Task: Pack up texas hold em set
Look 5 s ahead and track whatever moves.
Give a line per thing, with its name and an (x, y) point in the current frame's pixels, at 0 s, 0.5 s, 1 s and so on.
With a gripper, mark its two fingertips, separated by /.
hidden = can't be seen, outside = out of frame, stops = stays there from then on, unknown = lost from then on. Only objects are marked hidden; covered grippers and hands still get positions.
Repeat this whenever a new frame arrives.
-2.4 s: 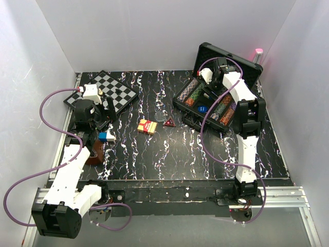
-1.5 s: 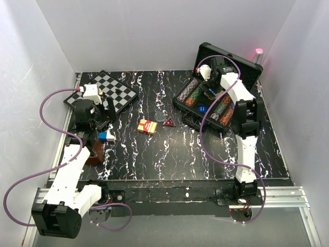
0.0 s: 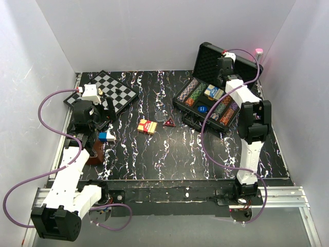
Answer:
robot's left gripper: (95, 108)/(114, 107) (95, 108)/(114, 107) (95, 108)/(114, 107) (95, 108)/(114, 107) (95, 108)/(114, 107) (108, 101)/(127, 101) (157, 89)/(173, 92) (176, 89)/(189, 92) (183, 97)/(193, 100) (183, 98)/(192, 101) (182, 100)/(192, 103)
robot's right gripper: (220, 79)/(224, 80) (221, 78)/(224, 80) (220, 87)/(223, 88) (219, 88)/(222, 90) (217, 93)/(220, 95) (217, 80)/(226, 83) (208, 92)/(217, 93) (210, 86)/(217, 88) (214, 78)/(219, 81) (213, 83)/(218, 87) (212, 84)/(218, 89)

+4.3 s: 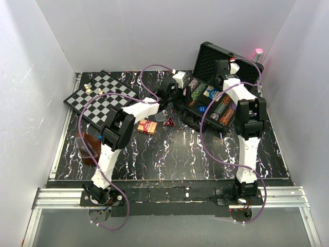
red card deck box: (147, 127) (147, 127) (147, 127) (147, 127) (147, 127) (147, 127) (147, 127) (147, 127) (147, 127) (147, 127) (154, 123)
robot's left gripper: (184, 97)/(193, 100) (183, 99)/(192, 102) (180, 94)/(193, 99) (172, 86)/(187, 91) (157, 89)/(173, 92) (129, 88)/(146, 91) (120, 97)/(138, 100) (122, 100)/(140, 102) (115, 97)/(133, 98) stops
robot's right gripper: (213, 83)/(218, 87) (212, 84)/(217, 89) (210, 84)/(219, 90) (210, 85)/(219, 90) (208, 91)/(216, 96) (208, 94)/(218, 99) (195, 107)/(207, 105) (162, 119)/(172, 110) (150, 128)/(158, 118) (150, 133)/(156, 121) (151, 132)/(156, 123)

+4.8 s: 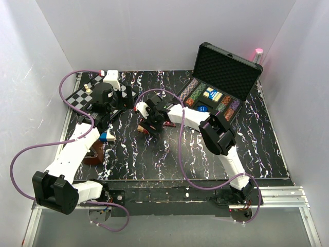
red card deck box: (147, 127) (167, 116) (186, 105) (197, 105) (204, 107) stops
robot's left gripper: (115, 97)/(133, 98) (112, 97)/(131, 97) (107, 94)/(126, 94) (108, 94)/(128, 95) stops
robot's right gripper: (151, 133)/(156, 123) (152, 133)/(157, 123) (179, 117)/(187, 107) (208, 105)/(217, 96) (207, 114)/(215, 105) (206, 113)/(214, 105) (206, 114)/(213, 106) (205, 115)/(213, 107) (205, 115)/(213, 107) (205, 115)/(212, 107) (203, 113)/(212, 104)

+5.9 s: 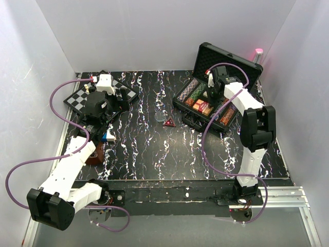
robot's right gripper: (209, 106)/(211, 106) (210, 107)/(211, 107) (206, 109)/(212, 108) (196, 113)/(204, 110) (163, 120)/(177, 115) (164, 123)/(179, 122) (165, 126)/(180, 126) (161, 123)/(176, 123) stops

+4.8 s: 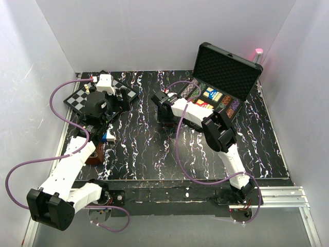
red and black triangular button: (169, 122) hidden hidden hidden (211, 95) stops
robot's right gripper: (163, 123)/(175, 124) (165, 124)/(177, 123) (168, 119)/(179, 117) (187, 105)/(199, 104) (207, 92)/(219, 93) (209, 94)/(220, 94) (208, 93)/(219, 95) (206, 93)/(217, 96) (205, 93)/(217, 96) (204, 93)/(218, 96) (204, 89)/(220, 91)

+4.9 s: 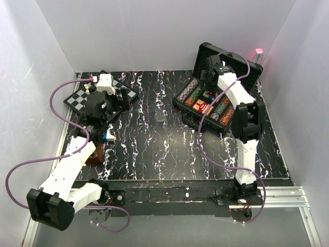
clear round dealer button: (160, 116) (160, 116) (160, 116) (160, 116) (160, 116) (161, 116) (161, 113) (171, 107) (189, 105) (199, 106) (205, 107)
robot's right gripper: (203, 91)/(218, 94) (189, 88)/(205, 88) (156, 116)/(169, 112) (154, 118)/(167, 114) (155, 119)/(168, 114) (157, 118)/(167, 115) (156, 118)/(166, 114) (158, 104)/(169, 100) (195, 111)/(206, 108) (197, 108)/(208, 106) (199, 107)/(210, 105)

